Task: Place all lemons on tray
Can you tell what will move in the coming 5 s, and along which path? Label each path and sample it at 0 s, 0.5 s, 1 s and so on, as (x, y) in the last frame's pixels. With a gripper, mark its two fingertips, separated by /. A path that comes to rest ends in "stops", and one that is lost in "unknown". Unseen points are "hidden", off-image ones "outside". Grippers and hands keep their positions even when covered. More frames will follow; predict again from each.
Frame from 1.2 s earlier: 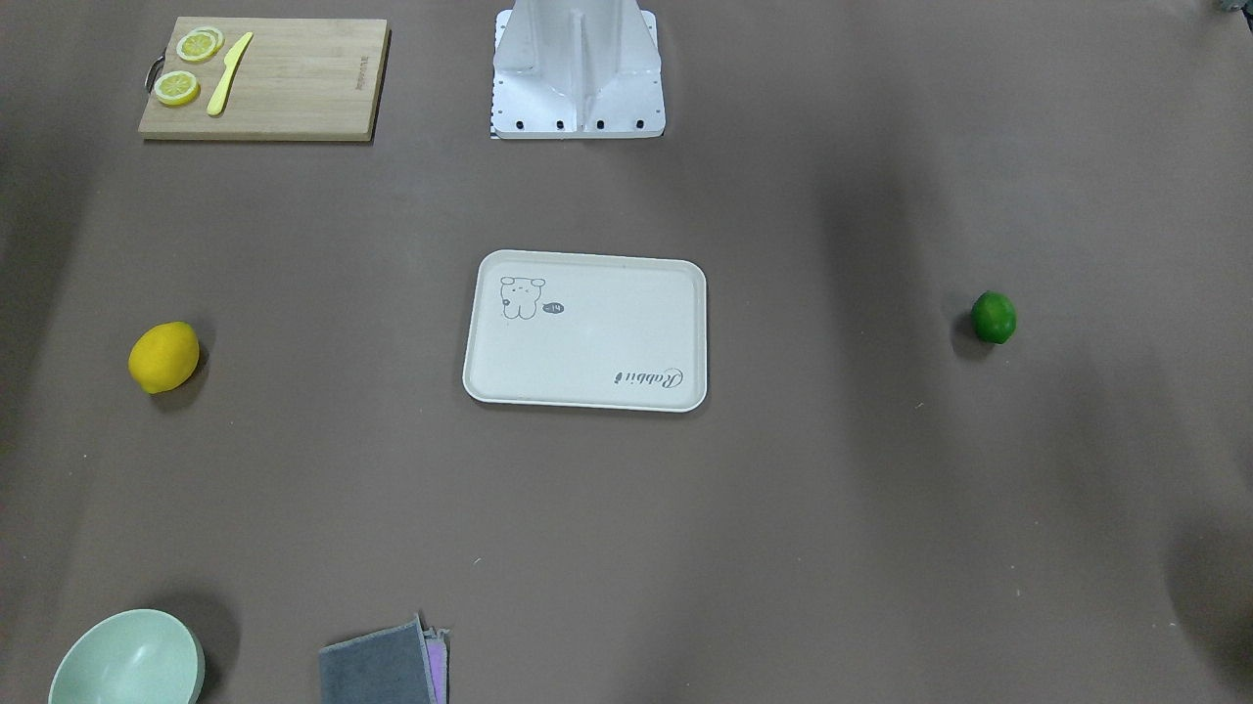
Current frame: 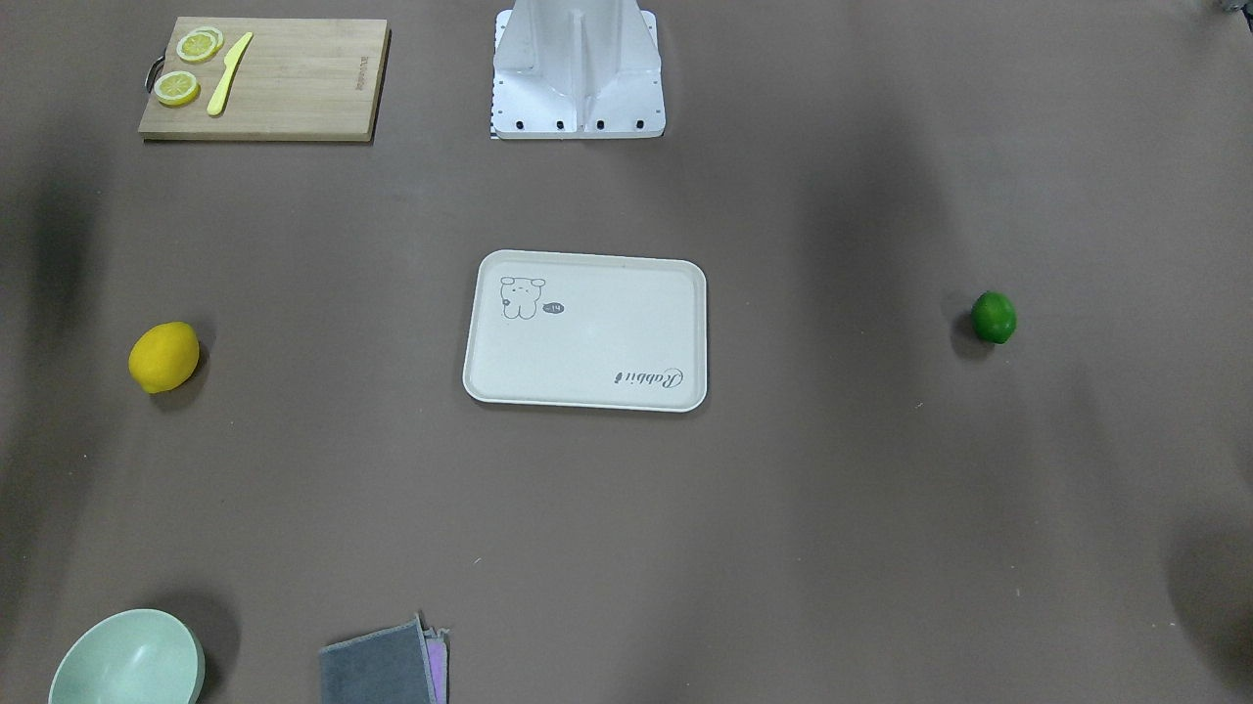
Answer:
yellow lemon: (165, 358) (165, 358) (165, 358) (165, 358) (165, 358) (190, 357) (263, 355) (343, 351) (462, 331) (524, 325) (530, 333)
robot's left gripper: outside (1207, 240)/(1141, 245) (1069, 294)/(1012, 304) (1016, 327)/(959, 338) (1011, 316)/(951, 319) (1027, 297)/(967, 295) (1029, 300)/(972, 299) (1006, 304)/(973, 302) (998, 294)/(964, 293) (1017, 303)/(975, 304) (990, 304)/(947, 305)
robot's right gripper: outside (67, 372)/(1, 355) (162, 361)/(97, 349) (186, 356)/(119, 347) (199, 356)/(131, 348) (187, 360)/(139, 356) (207, 357)/(157, 358) (392, 343)/(342, 352) (535, 317)/(488, 326) (550, 315)/(503, 323) (554, 307)/(489, 318)

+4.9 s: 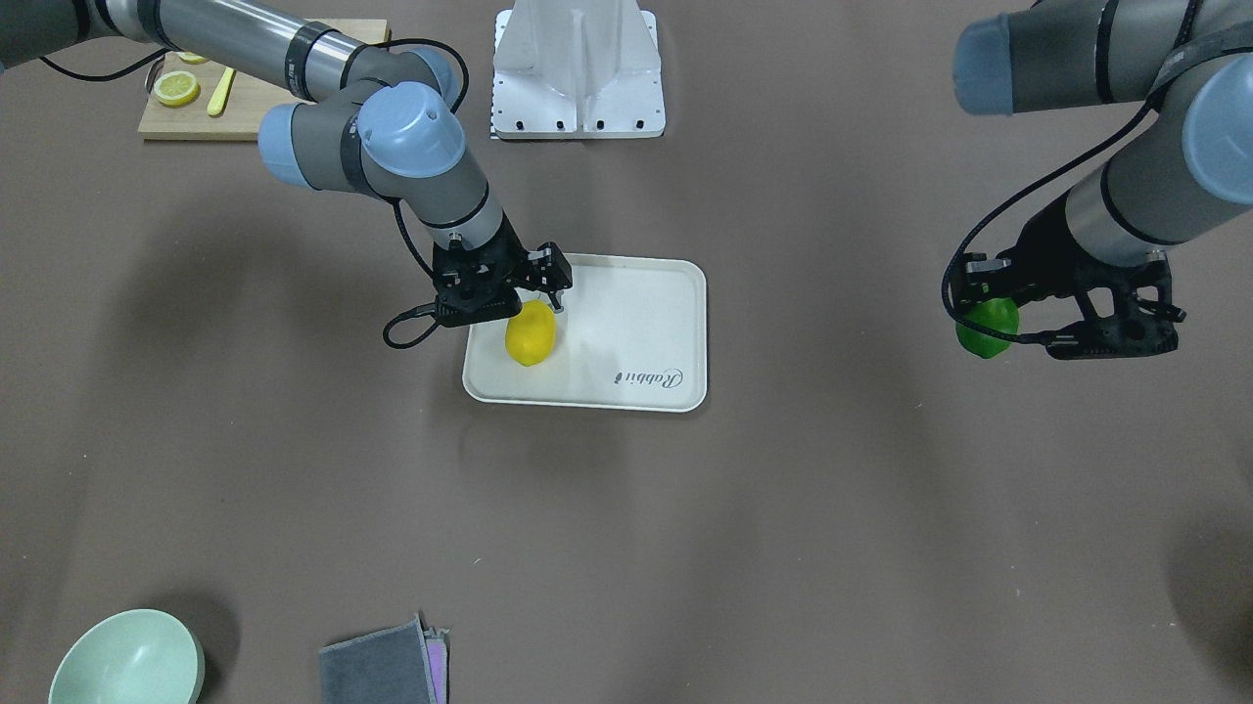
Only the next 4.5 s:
green lime: (987, 325) (865, 325) (733, 347) (683, 349) (658, 346) stops
robot's left gripper: (999, 304)/(955, 305) (884, 303)/(842, 306) (743, 315)/(703, 322) (682, 337)/(645, 344) (670, 329)/(635, 335) (677, 325)/(634, 332) (734, 311)/(665, 322) (936, 300)/(863, 299) (1149, 287)/(1073, 283) outside
robot's right gripper: (554, 307)/(491, 318) (511, 323)/(442, 333) (253, 341)/(174, 344) (30, 348)/outside outside outside outside stops

